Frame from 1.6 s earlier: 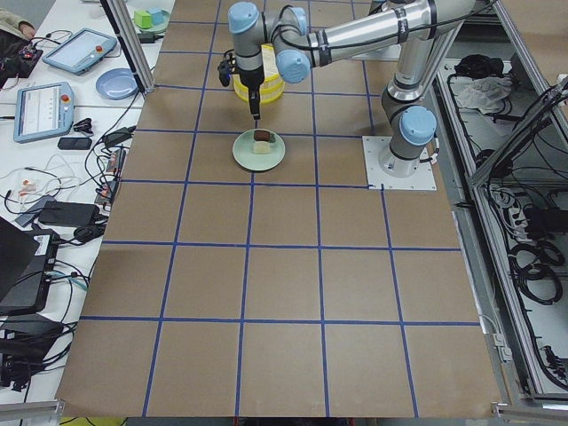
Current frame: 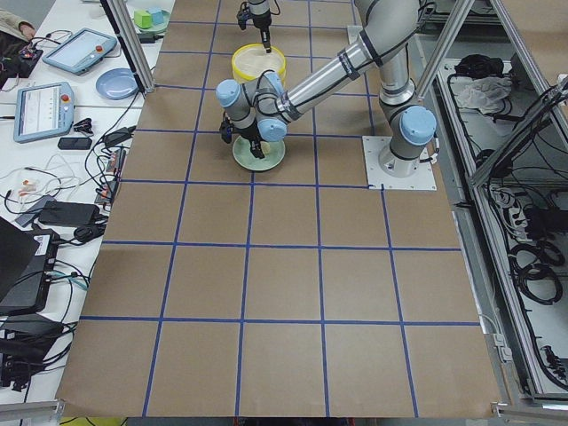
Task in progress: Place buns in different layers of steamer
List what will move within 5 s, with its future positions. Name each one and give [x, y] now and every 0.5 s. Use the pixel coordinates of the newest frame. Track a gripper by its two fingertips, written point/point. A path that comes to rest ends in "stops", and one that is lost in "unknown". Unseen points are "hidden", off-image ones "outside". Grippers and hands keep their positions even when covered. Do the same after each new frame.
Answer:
white bun: [261, 148] [257, 143] [252, 138] [251, 105] [261, 80] [271, 75] [273, 77] [274, 79] hidden hidden hidden
yellow steamer layer: [258, 67] [266, 41] [274, 15] [280, 3] [283, 0] [283, 0] [283, 0] [282, 4] [279, 23] [275, 42] [272, 57]
yellow steamer layer: [259, 82] [264, 81] [269, 80] stops
robot's left gripper: [263, 158]/[261, 142] [261, 156]/[261, 147] [253, 145]/[253, 143] [247, 109]/[247, 107] [262, 78]/[262, 77] [274, 79]/[273, 75] [277, 82]/[271, 69] [272, 81]/[267, 66] [255, 101]/[255, 85] [258, 137]/[260, 120] [265, 143]/[266, 126]
robot's right gripper: [270, 54]/[270, 48] [268, 37]/[268, 36] outside outside outside outside outside outside outside [271, 20]/[271, 19] [271, 45]/[271, 44]

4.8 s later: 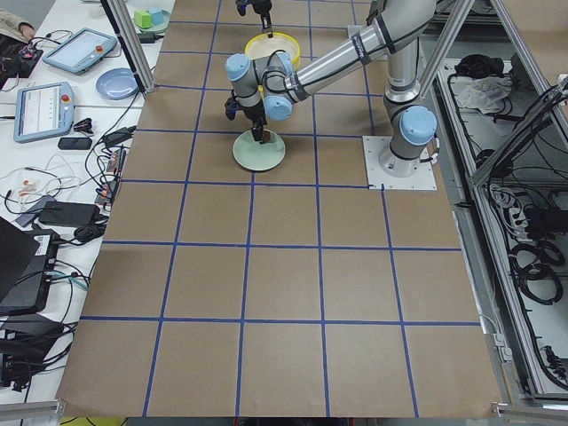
brown bun: [262, 136] [262, 136] [262, 136] [261, 136] [260, 136] [255, 133] [255, 107] [257, 80] [264, 66] [270, 55] [272, 57]
robot's left gripper: [264, 143]/[266, 126] [263, 143]/[264, 125] [258, 144]/[259, 126] [264, 145]/[265, 129] [263, 139]/[263, 135] [257, 136]/[257, 134] [254, 117]/[254, 115] [259, 80]/[259, 78] [269, 61]/[269, 60] [272, 59]/[272, 57] [272, 64]/[271, 51]
robot's right gripper: [272, 40]/[272, 39] [269, 49]/[269, 47] [268, 49]/[268, 48] [268, 46]/[268, 45] [269, 49]/[269, 48] [269, 49]/[269, 47] [262, 26]/[261, 14] outside outside stops

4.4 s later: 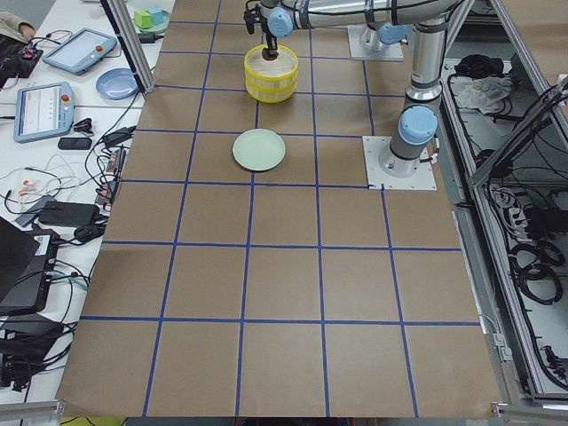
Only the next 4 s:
robot's left gripper: [272, 58]/[271, 56] [273, 64]/[272, 54] [263, 60]/[264, 43] [253, 59]/[255, 41] [255, 54]/[256, 38] [265, 46]/[265, 30] [266, 49]/[265, 32] [261, 63]/[260, 45] [259, 68]/[258, 50]

